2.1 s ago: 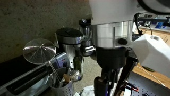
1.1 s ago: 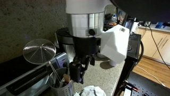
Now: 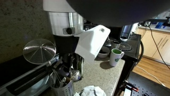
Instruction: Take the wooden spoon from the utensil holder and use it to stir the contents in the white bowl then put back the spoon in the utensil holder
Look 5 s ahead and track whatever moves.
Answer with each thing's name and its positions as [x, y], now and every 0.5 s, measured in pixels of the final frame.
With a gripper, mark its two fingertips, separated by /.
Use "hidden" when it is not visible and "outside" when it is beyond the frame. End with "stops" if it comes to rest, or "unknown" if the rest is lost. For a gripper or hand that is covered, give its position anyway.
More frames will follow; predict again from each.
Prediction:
wooden spoon: [66, 81] [66, 80] [66, 76] [65, 65] [72, 45] [80, 25] [99, 25] [104, 37] [109, 38] [109, 41] [106, 43]
wire mesh skimmer: [42, 56] [41, 56] [41, 56] [41, 57] [40, 57] stops
metal ladle: [73, 77] [72, 76] [70, 74] [63, 67] [60, 68] [58, 68] [57, 69] stops
gripper: [75, 68]/[69, 76] [72, 71]/[71, 73] [70, 66]/[69, 68] [68, 49]/[66, 50] [68, 20]/[66, 20] outside [105, 6]/[103, 6] [106, 24]/[105, 25] [110, 27]/[109, 27] [111, 33]/[110, 33] [109, 35]/[108, 36]

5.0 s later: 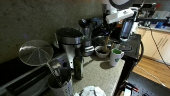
wooden spoon: [106, 43] [102, 44] [101, 45] [106, 46] [108, 43] [107, 44] [103, 45] [100, 47] [106, 45] [107, 45] [104, 46]
gripper: [109, 35]/[108, 36] [106, 35]/[105, 35] [104, 39]/[103, 39] [110, 38]/[109, 39] [111, 34]/[110, 34] [110, 38]/[109, 38] [105, 39]/[104, 39] [103, 42]/[102, 42] [109, 39]/[108, 40] [110, 38]/[108, 39] [105, 39]/[104, 39]

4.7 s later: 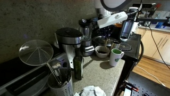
wooden spoon: [106, 45] [101, 46] [99, 48] [99, 46] [92, 38] [90, 34] [88, 30] [83, 28] [73, 33] [69, 41] [67, 51]
gripper: [107, 39]/[106, 39] [104, 41]/[102, 41] [102, 44]/[101, 44] [103, 41]/[101, 41] [96, 31]/[95, 32] [97, 17]/[96, 17] outside/[101, 0] outside outside [73, 1]/[71, 0] [76, 27]/[74, 27]

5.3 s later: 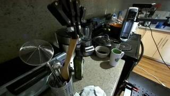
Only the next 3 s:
wooden spoon: [69, 59] [70, 67] [71, 69] [72, 70] [68, 74] [66, 76] [66, 76]
gripper: [77, 38]/[75, 39] [80, 53]/[79, 54] [83, 58]/[82, 59] [88, 52]/[80, 58] [88, 43]/[75, 52] [92, 35]/[79, 42] [106, 41]/[96, 51]

